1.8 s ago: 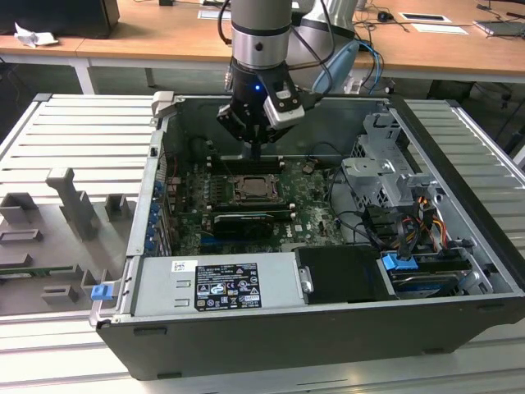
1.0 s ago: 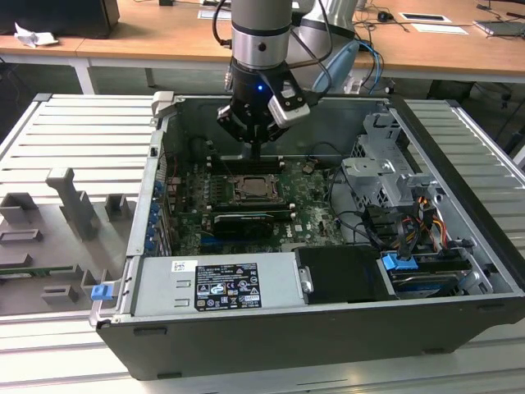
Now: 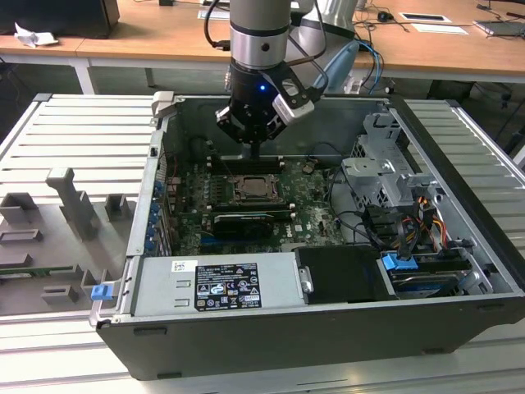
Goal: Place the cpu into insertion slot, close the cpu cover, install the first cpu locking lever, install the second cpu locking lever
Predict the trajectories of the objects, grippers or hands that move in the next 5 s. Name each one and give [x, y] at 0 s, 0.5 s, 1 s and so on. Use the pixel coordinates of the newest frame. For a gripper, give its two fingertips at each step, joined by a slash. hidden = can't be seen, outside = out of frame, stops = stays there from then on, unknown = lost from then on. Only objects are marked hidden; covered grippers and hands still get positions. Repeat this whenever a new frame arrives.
gripper: [254, 160]/[254, 160] [251, 160]/[251, 160] [249, 160]/[249, 160] [248, 160]/[247, 160] [246, 160]/[246, 160] [244, 160]/[243, 160] [240, 160]/[240, 160] [233, 162]/[233, 162] [230, 165]/[230, 165] [219, 166]/[219, 166] [215, 167]/[214, 167]

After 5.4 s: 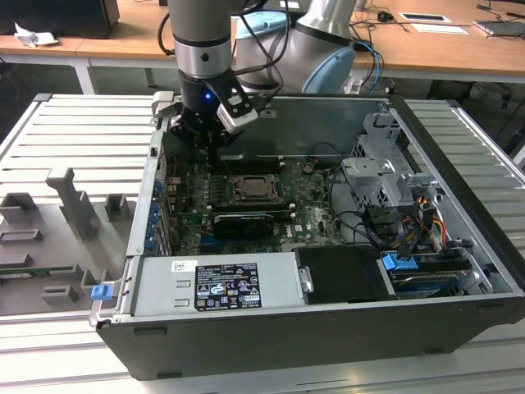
metal cpu locking lever: [227, 167] [227, 167] [227, 167] [227, 167] [228, 167] [229, 166] [230, 166] [231, 165] [233, 165] [235, 164] [241, 165]
gripper: [213, 166]/[213, 166] [211, 164]/[211, 164] [211, 162]/[211, 162] [212, 162]/[212, 162] [216, 162]/[215, 162] [219, 162]/[219, 162] [222, 162]/[221, 162] [224, 162]/[223, 162] [226, 162]/[225, 162] [231, 162]/[231, 162] [234, 162]/[233, 162]

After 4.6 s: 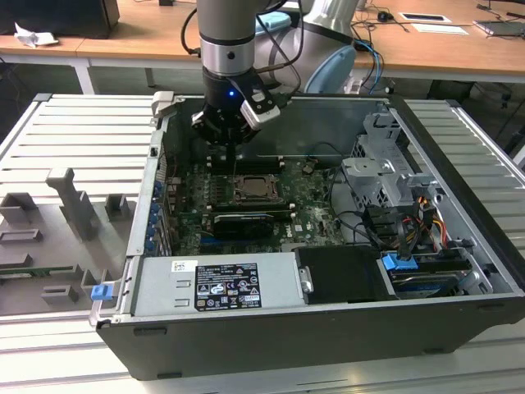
metal cpu locking lever: [235, 164] [242, 166] [249, 167] stops
gripper: [232, 162]/[231, 162] [234, 162]/[234, 162] [238, 162]/[238, 162] [242, 162]/[242, 162] [245, 163]/[244, 163] [247, 161]/[246, 161] [247, 163]/[246, 163] [247, 164]/[247, 164] [248, 163]/[248, 163] [250, 165]/[250, 166] [252, 167]/[252, 167]

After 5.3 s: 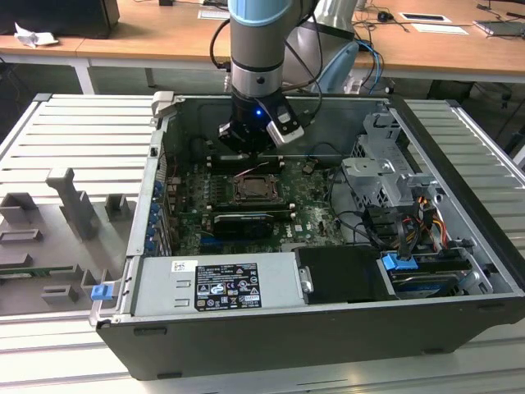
gripper: [253, 167]/[253, 167] [254, 169]/[254, 169] [257, 169]/[256, 169] [260, 171]/[260, 171] [261, 172]/[261, 172] stops

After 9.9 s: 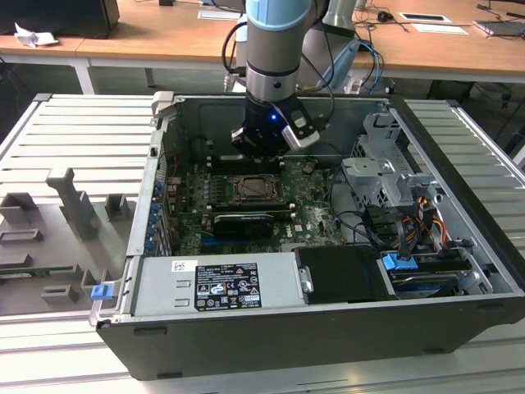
gripper: [264, 173]/[264, 173] [264, 171]/[264, 171] [265, 173]/[264, 173] [265, 173]/[264, 173] [265, 172]/[265, 172] [266, 176]/[265, 176] [266, 178]/[266, 178] [266, 179]/[266, 179] [267, 184]/[266, 184] stops

